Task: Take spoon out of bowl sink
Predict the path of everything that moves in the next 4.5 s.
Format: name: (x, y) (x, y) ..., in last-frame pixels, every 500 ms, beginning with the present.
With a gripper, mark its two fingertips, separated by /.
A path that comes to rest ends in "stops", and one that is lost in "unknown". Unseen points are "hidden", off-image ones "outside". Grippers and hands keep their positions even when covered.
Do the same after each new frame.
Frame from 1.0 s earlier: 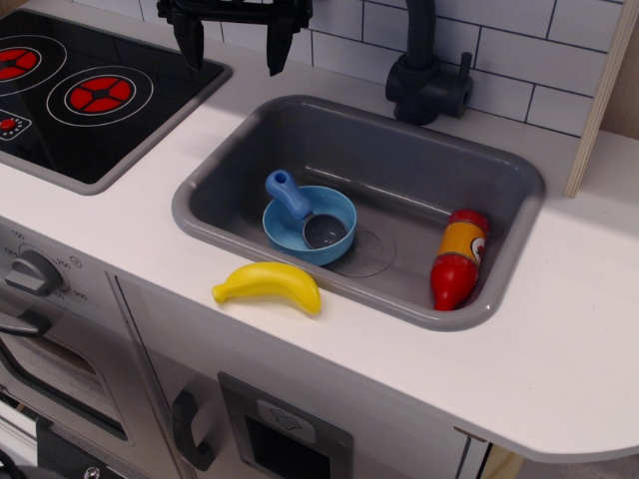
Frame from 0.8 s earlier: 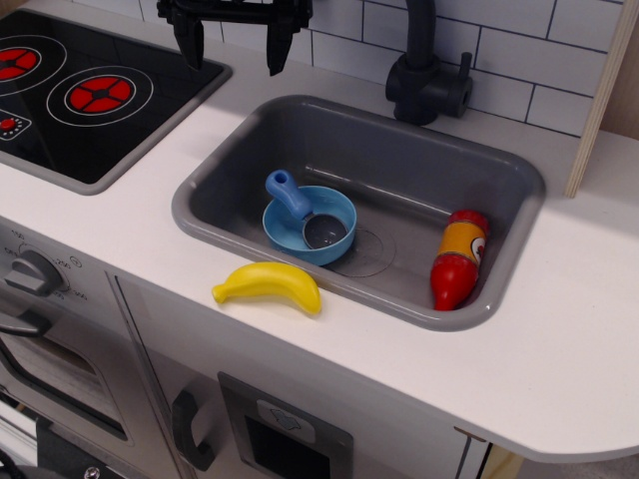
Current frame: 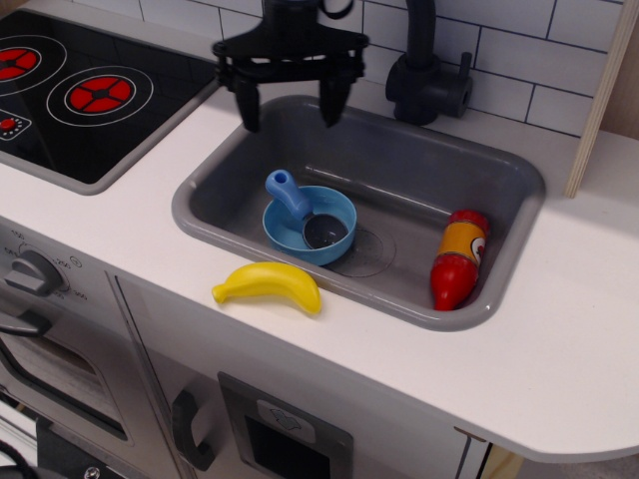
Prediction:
blue-handled gray spoon: (305, 210) (305, 210) (305, 210) (305, 210) (309, 209) (306, 189) (320, 171) (338, 160) (355, 176) (343, 190)
black robot gripper: (253, 131)/(330, 126) (272, 175)/(342, 166) (267, 203)/(332, 191) (272, 207)/(326, 196) (283, 207)/(315, 199) (278, 185)/(308, 177) (292, 166)/(319, 155) (310, 154)/(336, 141) (327, 173)/(352, 158) (311, 188)/(353, 163)

